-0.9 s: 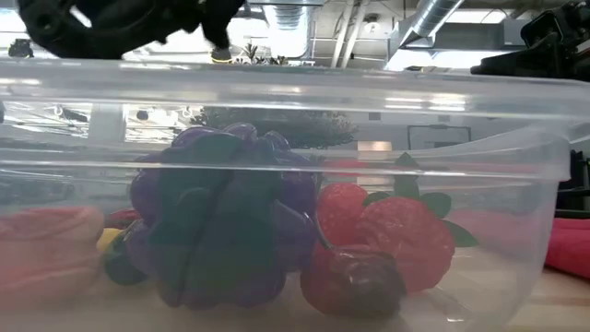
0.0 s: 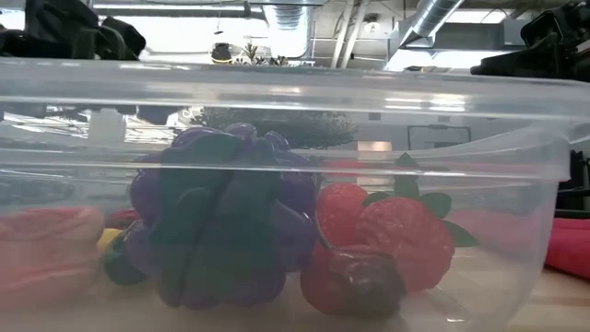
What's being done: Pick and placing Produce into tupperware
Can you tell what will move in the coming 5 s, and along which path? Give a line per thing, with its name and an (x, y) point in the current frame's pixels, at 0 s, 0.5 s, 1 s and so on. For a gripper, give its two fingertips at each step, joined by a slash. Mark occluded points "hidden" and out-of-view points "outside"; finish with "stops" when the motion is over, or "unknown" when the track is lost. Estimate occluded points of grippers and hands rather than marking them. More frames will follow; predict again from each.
robot's left gripper: (200, 90)/(190, 80) (195, 63)/(188, 53) (167, 74)/(159, 63) (162, 84)/(156, 74) stops

